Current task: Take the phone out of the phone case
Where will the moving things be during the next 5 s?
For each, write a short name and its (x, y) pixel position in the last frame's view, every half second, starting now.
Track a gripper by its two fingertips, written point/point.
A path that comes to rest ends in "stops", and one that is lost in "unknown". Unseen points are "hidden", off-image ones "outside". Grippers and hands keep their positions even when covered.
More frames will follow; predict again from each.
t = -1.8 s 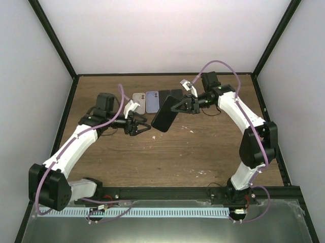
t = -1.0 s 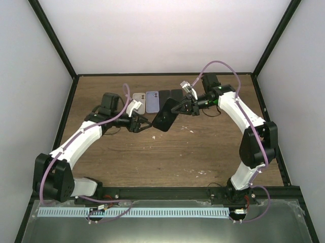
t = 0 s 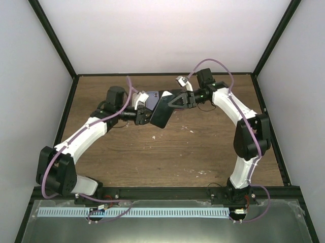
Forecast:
black phone: (163, 110) (157, 104) (151, 99) (149, 100) (147, 100) (146, 100) (146, 100) (145, 100) (144, 101) (148, 91) (152, 88)
black phone case: (163, 110) (157, 104) (151, 99) (149, 100) (147, 101) (146, 101) (145, 101) (144, 101) (143, 102) (132, 99) (118, 96)
robot's left gripper: (158, 116)/(160, 118) (155, 112)/(155, 112) (149, 107)/(149, 106) (148, 106)/(148, 105) (147, 107)/(147, 105) (147, 107)/(147, 106) (146, 106)/(147, 105) (146, 106)/(146, 105) (145, 106)/(145, 104) (134, 105)/(134, 104) (115, 100)/(115, 100)
robot's right gripper: (168, 105)/(167, 104) (167, 99)/(166, 98) (168, 92)/(171, 87) (153, 104)/(157, 95) (150, 107)/(153, 98) (150, 109)/(153, 101) (151, 106)/(153, 100) (150, 106)/(151, 101) (150, 100)/(150, 99) (150, 92)/(151, 91) (155, 90)/(155, 88)

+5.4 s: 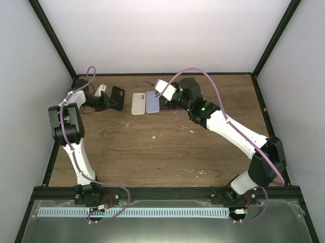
black phone: (158, 88) (160, 88) (160, 88) (159, 89) (159, 89) (160, 88) (159, 83) (154, 84) (151, 85) (149, 78) (149, 76)
black phone case: (117, 99) (121, 102) (123, 103) (125, 102) stops
robot's left gripper: (115, 104)/(116, 104) (118, 108)/(119, 108) (120, 109)/(121, 108) (123, 108)/(124, 108) (117, 111)/(128, 106) (114, 92)/(126, 89) (138, 86)/(143, 80) (149, 88)/(150, 83) (150, 84)/(150, 83) (147, 77)/(147, 77) (145, 75)/(145, 75)
robot's right gripper: (160, 89)/(161, 88) (162, 89)/(163, 88) (162, 89)/(163, 87) (162, 90)/(162, 88) (162, 90)/(162, 88) (164, 89)/(164, 87) (164, 88)/(164, 87) (157, 92)/(157, 91) (157, 95)/(158, 92) (160, 103)/(164, 91) (160, 98)/(167, 81)

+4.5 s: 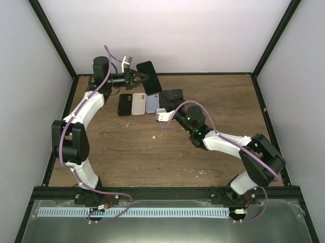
black phone: (149, 78) (149, 76) (152, 77) (158, 77) (174, 77) (196, 85) (196, 90) (195, 95) (192, 96) (190, 98) (189, 99)
robot's left gripper: (148, 78)/(148, 77) (145, 75)/(145, 75) (152, 76)/(152, 76) (155, 79)/(155, 80) (140, 77)/(146, 78) (124, 82)/(133, 82) (124, 89)/(133, 89) (123, 92)/(133, 92) (122, 93)/(133, 93) (121, 94)/(132, 94) (111, 88)/(123, 88)
robot's right gripper: (160, 102)/(163, 91) (159, 99)/(166, 81) (162, 91)/(164, 87) (163, 90)/(163, 90) (176, 85)/(176, 85) (202, 96)/(203, 97) (201, 103)/(201, 103) (197, 101)/(197, 102) (193, 102)/(193, 103) (190, 102)/(193, 105) (189, 98)/(200, 99)

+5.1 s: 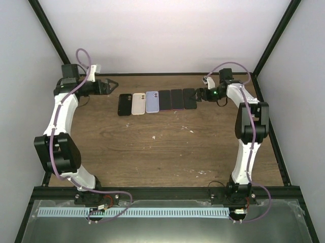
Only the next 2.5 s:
robot's left gripper: (105, 84)/(118, 84) (81, 86)/(96, 83) (93, 115)/(111, 116) (101, 116)/(119, 118) (97, 109)/(115, 110) (96, 111)/(114, 111)
robot's right gripper: (190, 98)/(202, 98) (205, 90)/(221, 87) (215, 113)/(233, 114) (211, 112)/(229, 110) stops

